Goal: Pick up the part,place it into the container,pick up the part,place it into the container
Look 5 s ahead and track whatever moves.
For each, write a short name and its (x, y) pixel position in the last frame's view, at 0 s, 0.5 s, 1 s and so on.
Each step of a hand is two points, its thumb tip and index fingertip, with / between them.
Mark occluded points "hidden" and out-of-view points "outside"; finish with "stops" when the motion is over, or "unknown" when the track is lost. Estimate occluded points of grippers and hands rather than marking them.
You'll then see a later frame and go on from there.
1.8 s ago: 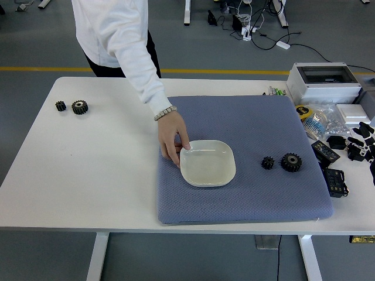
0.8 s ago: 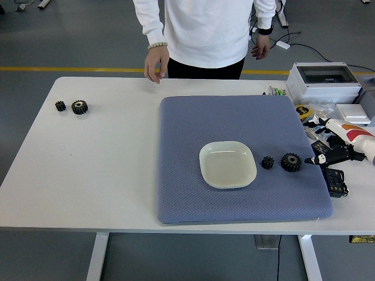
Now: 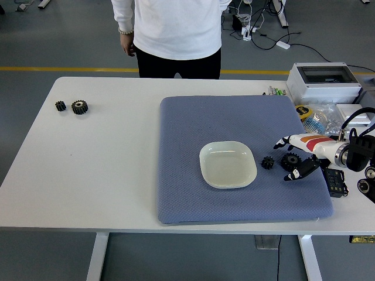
large black gear: (291, 162) (291, 162) (294, 164) (295, 162) (296, 158) (279, 137) (230, 154) (231, 167) (230, 162) stops
five-fingered robot hand: (284, 179)/(274, 148) (286, 180)/(276, 152) (291, 175)/(284, 157) (293, 171)/(287, 155) (294, 167)/(288, 152) (277, 148)/(271, 131) (230, 164)/(221, 147) (225, 173)/(221, 157) (243, 156)/(240, 138) (269, 152)/(269, 135) (272, 166)/(272, 149)

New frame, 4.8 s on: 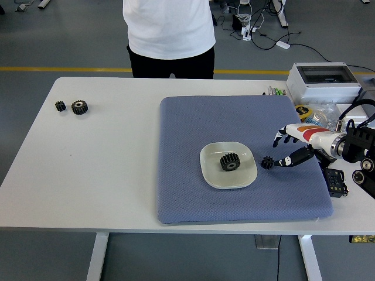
small black gear: (268, 163) (268, 163) (268, 163) (268, 163) (270, 162) (272, 155) (262, 141) (234, 149) (229, 153) (234, 153) (237, 152)
five-fingered robot hand: (274, 163)/(274, 146) (268, 169)/(270, 153) (265, 171)/(266, 155) (262, 170)/(262, 155) (269, 167)/(265, 157) (273, 162)/(267, 151) (264, 149)/(257, 137) (236, 157)/(229, 145) (232, 161)/(224, 149) (235, 161)/(228, 149) (239, 160)/(231, 148)

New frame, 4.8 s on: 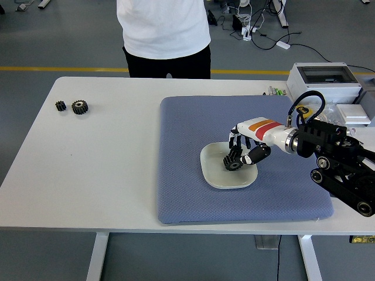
large black gear: (233, 162) (237, 162) (229, 162) (224, 163) stops
small black gear: (236, 152) (237, 153) (219, 162) (208, 168) stops
five-fingered robot hand: (238, 160)/(230, 148) (240, 160)/(231, 147) (239, 154)/(231, 139) (246, 138)/(241, 120) (276, 107)/(274, 89) (337, 85)/(325, 81) (371, 104)/(355, 94) (374, 106)/(370, 94) outside (374, 107)/(373, 93) (374, 113)/(371, 98)

